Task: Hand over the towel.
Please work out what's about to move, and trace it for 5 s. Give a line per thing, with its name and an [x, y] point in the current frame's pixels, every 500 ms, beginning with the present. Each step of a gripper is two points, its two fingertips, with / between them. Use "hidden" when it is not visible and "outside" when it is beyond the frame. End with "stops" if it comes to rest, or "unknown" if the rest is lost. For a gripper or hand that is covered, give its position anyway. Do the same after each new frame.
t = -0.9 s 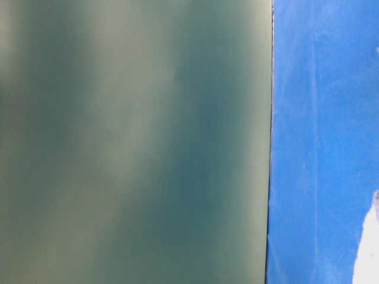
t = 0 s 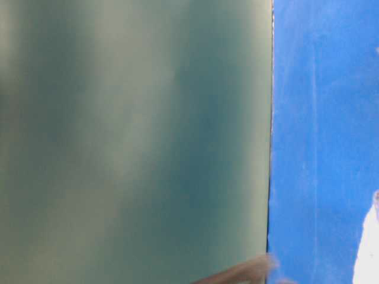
white towel with blue stripes: [368, 246] [371, 246] [335, 210] [181, 192] [181, 197] [175, 191] [185, 232] [184, 222] [168, 156] [207, 125] [261, 105]
left gripper: [274, 260]/[293, 282] [370, 269]/[372, 275] [314, 254]/[313, 260] [111, 220]/[110, 225] [107, 221]/[105, 225] [100, 218]/[100, 223] [89, 224]/[94, 220] [84, 228]/[95, 220] [88, 226]/[70, 239] [83, 242]/[69, 256] [76, 264]/[76, 271]
right gripper: outside outside outside outside outside [131, 130]/[141, 127] [136, 233]/[135, 215] [147, 231]/[143, 218] [131, 160]/[130, 150] [173, 134]/[172, 125] [232, 120]/[229, 112]

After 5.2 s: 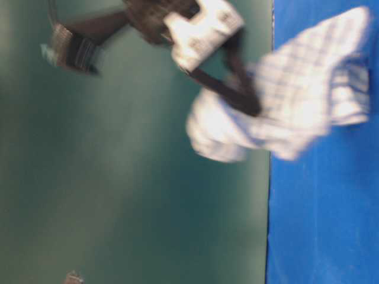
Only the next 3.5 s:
white towel with blue stripes: [284, 96] [340, 115] stops
right gripper: [258, 114]/[253, 106] [353, 140]/[347, 132] [366, 131]/[346, 121] [189, 97]/[190, 90] [105, 61]/[112, 56] outside outside outside

